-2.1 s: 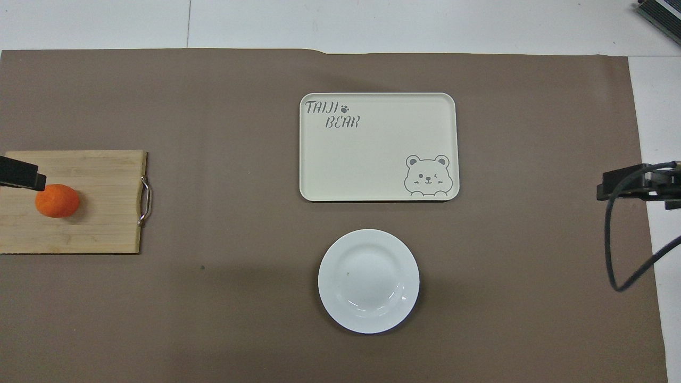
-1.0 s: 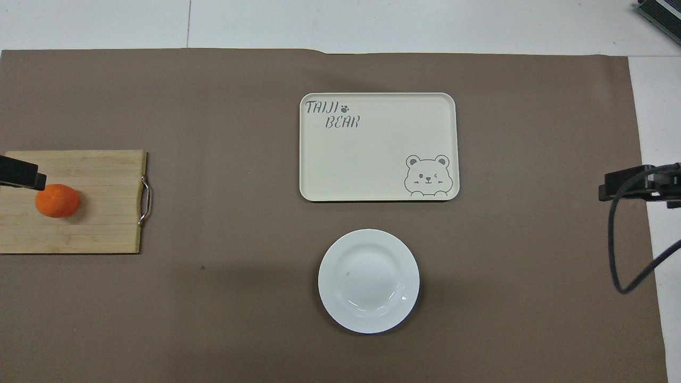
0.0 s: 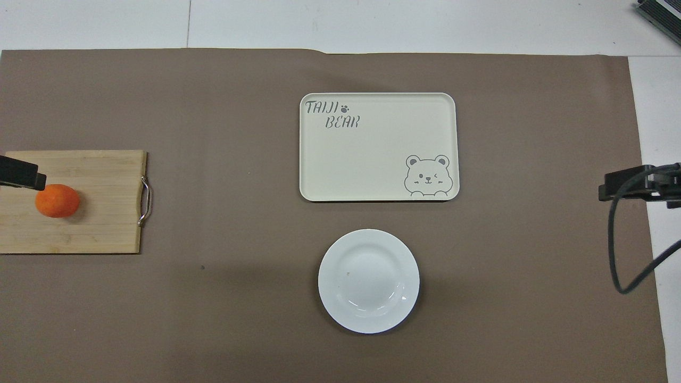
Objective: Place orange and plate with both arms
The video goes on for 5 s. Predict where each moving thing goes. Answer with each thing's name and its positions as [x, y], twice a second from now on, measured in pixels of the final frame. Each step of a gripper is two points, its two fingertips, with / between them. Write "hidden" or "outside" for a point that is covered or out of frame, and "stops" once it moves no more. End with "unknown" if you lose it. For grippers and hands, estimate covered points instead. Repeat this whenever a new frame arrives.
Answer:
left gripper: [45, 183]/[37, 173] [45, 183]/[37, 173] [45, 183]/[37, 173] [45, 183]/[37, 173] [45, 183]/[38, 173] [45, 182]/[37, 172] [44, 175]/[36, 167] [49, 171]/[43, 164] [49, 182]/[44, 176] [62, 189]/[58, 185] [80, 194]/[78, 189]

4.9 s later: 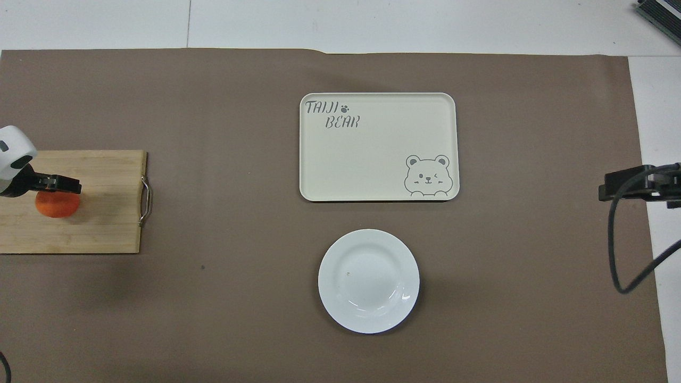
orange: [57, 201] [57, 201] [64, 195] [81, 179] [189, 180] hidden hidden hidden hidden [370, 267] [370, 267]
left gripper: [81, 189]/[79, 185] [81, 200]/[79, 196] [89, 196]/[87, 194] [106, 184]/[106, 181] [216, 188]/[216, 186] [306, 228]/[308, 226] [373, 262]/[375, 258] [392, 285]/[396, 282] [388, 276]/[391, 273] [305, 224]/[307, 220] [236, 187]/[237, 185]
right gripper: [600, 193]/[605, 182] [600, 193]/[605, 182] [600, 193]/[605, 182] [600, 193]/[605, 182] [600, 193]/[605, 182] [600, 193]/[605, 182] [596, 200]/[602, 189] [596, 203]/[601, 194] [566, 208]/[571, 199] [489, 224]/[496, 217] [444, 246]/[452, 239]

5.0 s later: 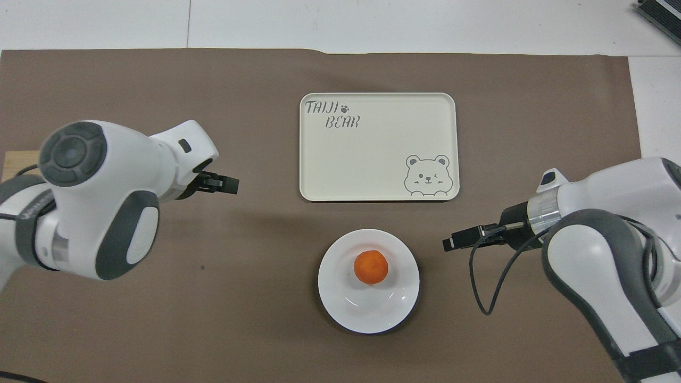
orange: [370, 267] [370, 267] [370, 267] [370, 267] [351, 261] [349, 251] [355, 235] [349, 162] [352, 129] [344, 133] [348, 146]
white plate: [368, 281] [368, 281] [368, 281] [368, 281] [361, 279] [371, 263] [380, 232] [375, 165] [376, 124] [367, 133] [369, 142]
left gripper: [236, 187]/[237, 185] [206, 179]/[206, 177] [67, 156]/[60, 149] [58, 169]/[52, 161] [54, 170]/[47, 161] [48, 172]/[40, 163] stops
right gripper: [444, 246]/[452, 239] [435, 250]/[444, 244] [396, 272]/[406, 267] [388, 276]/[398, 272] [395, 273]/[403, 270] [406, 255]/[409, 254] [418, 225]/[419, 224] [414, 163]/[416, 162] [413, 127]/[414, 125] [402, 134]/[404, 132] [405, 144]/[408, 142]

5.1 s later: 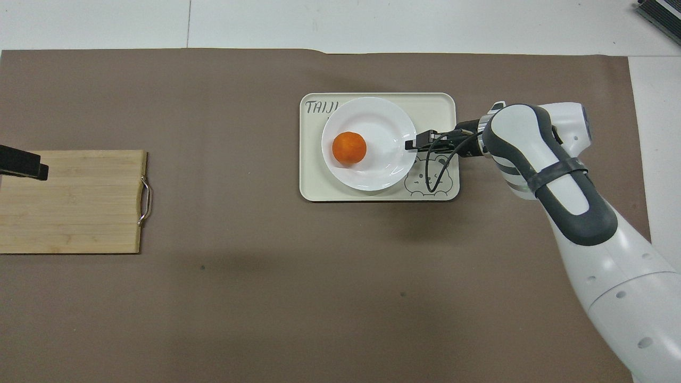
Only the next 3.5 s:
right gripper: [405, 146]/[409, 144] [441, 134]/[449, 127] [499, 130]/[502, 122] [562, 146]/[569, 135] [595, 163]/[604, 152] [630, 191]/[640, 180] [625, 200]/[634, 190] [624, 201]/[633, 191]

